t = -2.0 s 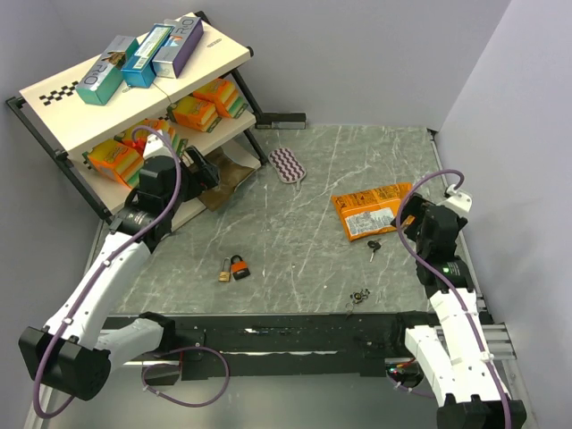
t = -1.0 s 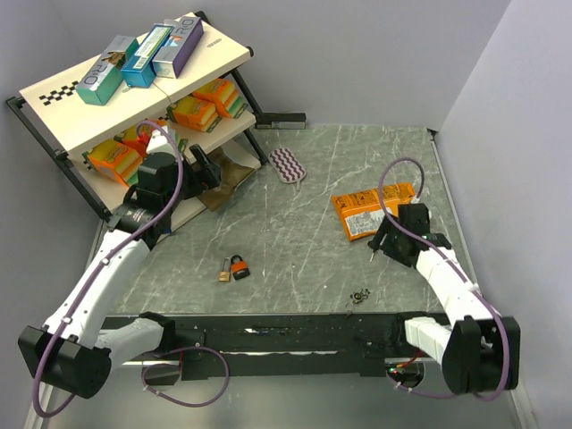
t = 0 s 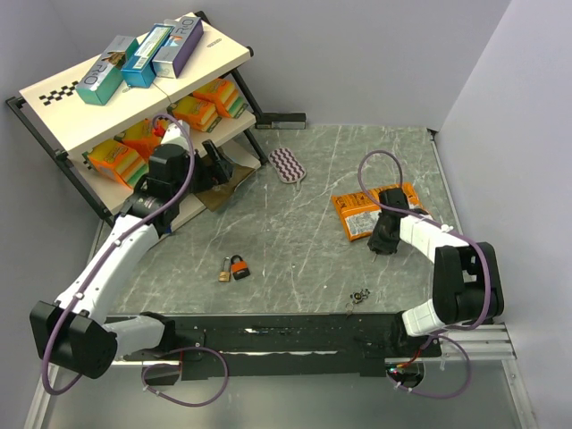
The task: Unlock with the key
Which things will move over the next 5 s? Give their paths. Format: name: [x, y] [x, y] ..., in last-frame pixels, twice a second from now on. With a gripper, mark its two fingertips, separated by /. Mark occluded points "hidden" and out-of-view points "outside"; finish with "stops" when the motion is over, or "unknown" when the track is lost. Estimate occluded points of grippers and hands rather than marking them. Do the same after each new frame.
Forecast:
black-headed keys on ring: [374, 248] [369, 238] [358, 219] hidden hidden hidden hidden hidden [307, 207] [307, 223] [310, 225]
robot's left gripper: [206, 174]/[232, 166] [208, 175]/[235, 167] [271, 185]/[299, 196] [315, 208]/[338, 228] [319, 206]/[334, 218] [325, 211]/[332, 217] [325, 213]/[325, 213] [316, 210]/[316, 210] [302, 213]/[302, 213] [299, 230]/[299, 230] [301, 229]/[301, 229]
robot's right gripper: [372, 249]/[378, 251] [375, 251]/[375, 251] [362, 221]/[362, 221] [333, 205]/[333, 205] [329, 204]/[329, 204] [329, 204]/[329, 204] [328, 205]/[328, 205] [337, 191]/[350, 206] [331, 204]/[341, 204] [312, 209]/[317, 206] [307, 216]/[309, 214]

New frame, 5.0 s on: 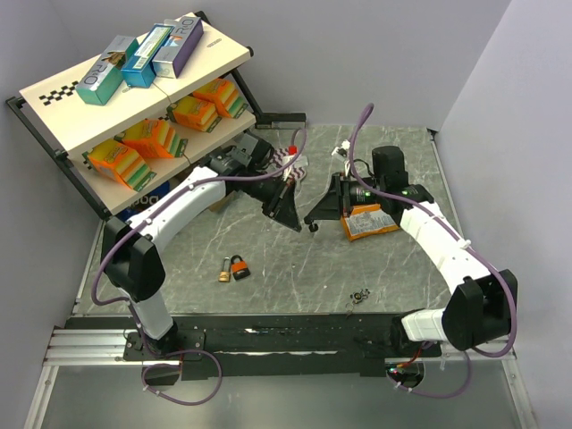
black-headed keys on ring: [310, 225] [307, 224] [305, 214] [306, 200] [306, 189] [308, 185] [312, 185] [303, 193] [298, 203] stops
robot's left gripper: [301, 229]/[301, 229] [300, 222]/[303, 224] [283, 190]/[296, 190] [281, 182]/[293, 179] [292, 170]/[299, 168] [302, 173]/[305, 171] [305, 170]/[305, 170] [296, 175]/[296, 175] [295, 189]/[295, 189] stops
robot's right gripper: [307, 216]/[309, 214] [305, 216]/[305, 216] [308, 206]/[308, 206] [309, 194]/[309, 194] [310, 177]/[310, 177] [310, 176]/[310, 176] [310, 178]/[312, 178] [315, 185]/[321, 179] [300, 196]/[303, 191] [296, 197]/[297, 195] [294, 201]/[295, 199]

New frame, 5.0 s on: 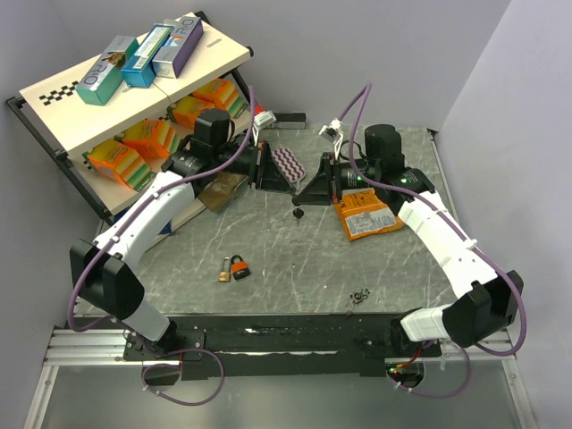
black-headed keys on ring: [297, 207] [295, 207] [331, 190] [334, 190] [334, 193] [332, 194] [332, 194] [332, 194] [332, 194] [311, 200] [302, 206]
orange and black padlock: [240, 268] [240, 268] [240, 268] [240, 268] [240, 268] [240, 268] [242, 263] [258, 237] [269, 192] [283, 183] [283, 183]
robot's left gripper: [295, 191]/[295, 191] [293, 187]/[297, 189] [254, 203]/[275, 197] [232, 244]/[253, 236] [230, 259]/[249, 253] [230, 273]/[248, 267] [233, 276]/[247, 273] [251, 250]/[265, 251] [269, 200]/[282, 193] [285, 190]/[294, 180] [285, 191]/[294, 181]
robot's right gripper: [294, 201]/[295, 199] [295, 199]/[295, 199] [334, 183]/[334, 183] [337, 180]/[337, 180] [336, 185]/[336, 185] [334, 185]/[334, 185] [334, 185]/[334, 185] [334, 185]/[334, 185] [334, 188]/[334, 188] [311, 195]/[311, 195] [302, 202]/[302, 202]

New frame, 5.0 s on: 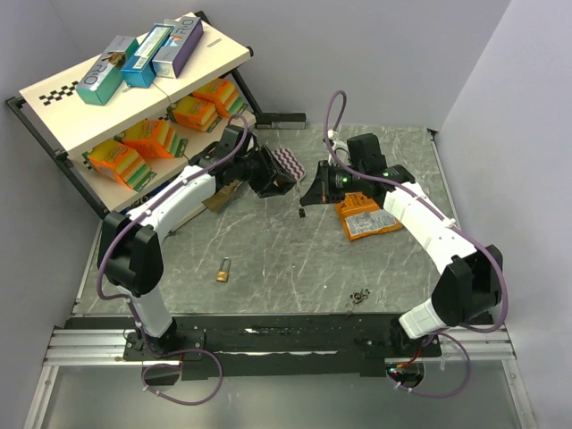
black-headed keys on ring: [302, 206] [299, 210] [296, 213] [294, 215] [294, 215] [294, 214] [294, 210] [296, 205] [297, 199] [298, 192] [298, 187]
orange and black padlock: [283, 183] [283, 186] [283, 189] [283, 193] [282, 193] [282, 193] [285, 191] [287, 187] [290, 181] [291, 174] [293, 167]
robot's left gripper: [285, 191]/[294, 181] [285, 197]/[294, 187] [285, 197]/[295, 187] [285, 201]/[295, 191] [285, 201]/[294, 191] [285, 201]/[294, 191] [288, 200]/[297, 191] [289, 198]/[299, 189] [292, 191]/[302, 182] [294, 184]/[304, 176] [295, 178]/[304, 170]
robot's right gripper: [302, 202]/[302, 202] [297, 206]/[297, 206] [294, 209]/[294, 209] [294, 210]/[294, 210] [294, 210]/[294, 210] [294, 209]/[294, 209] [295, 205]/[295, 205] [296, 202]/[296, 202] [298, 194]/[298, 194] [298, 185]/[298, 185] [299, 179]/[299, 179]

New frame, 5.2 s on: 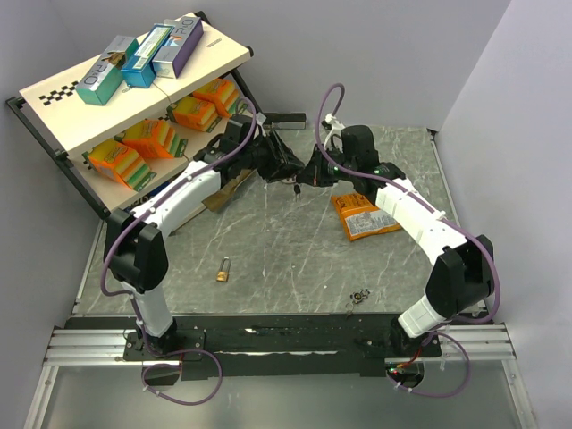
black-headed keys on ring: [298, 185] [298, 181] [297, 172] [302, 175] [306, 191] [297, 208] [294, 223] [293, 228] [294, 231] [297, 227] [297, 232]
orange and black padlock: [293, 164] [294, 157] [294, 148] [299, 148] [304, 166] [301, 182] [302, 196] [302, 200] [304, 202] [307, 199] [304, 206]
robot's left gripper: [295, 176]/[305, 168] [296, 172]/[306, 164] [297, 159]/[306, 152] [299, 157]/[307, 150] [305, 183]/[314, 176] [298, 198]/[306, 195] [301, 207]/[302, 208] [303, 213]/[304, 213] [304, 214]/[305, 214] [302, 205]/[310, 206] [297, 216]/[310, 218]
robot's right gripper: [298, 177]/[298, 177] [299, 172]/[299, 172] [299, 162]/[299, 162] [301, 161]/[301, 161] [312, 186]/[328, 184] [317, 175]/[334, 168] [306, 176]/[315, 165] [299, 180]/[303, 170] [299, 181]/[299, 180] [304, 175]/[304, 175] [303, 189]/[304, 189]

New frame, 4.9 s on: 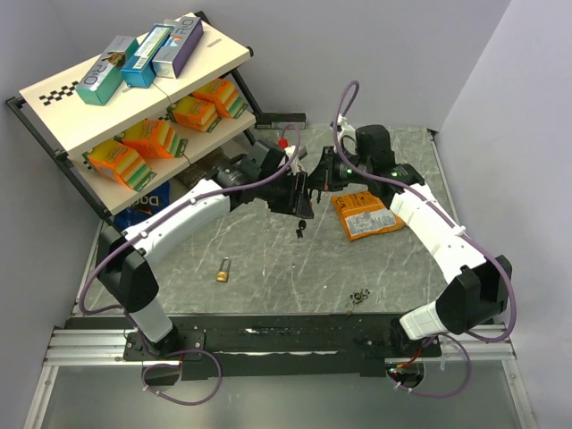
black-headed keys on ring: [300, 229] [284, 241] [294, 254] [291, 257] [286, 252] [283, 245] [280, 243] [276, 240] stops
orange and black padlock: [307, 202] [292, 221] [300, 234] [295, 238] [288, 231] [282, 225] [277, 223] [272, 219] stops
robot's left gripper: [299, 213]/[311, 214] [286, 228]/[299, 228] [298, 242]/[310, 242] [292, 245]/[304, 245] [286, 239]/[298, 238] [278, 233]/[290, 233] [273, 232]/[285, 232] [265, 230]/[278, 230] stops
robot's right gripper: [304, 184]/[304, 184] [300, 194]/[318, 195] [320, 196]/[339, 201] [323, 203]/[341, 207] stops

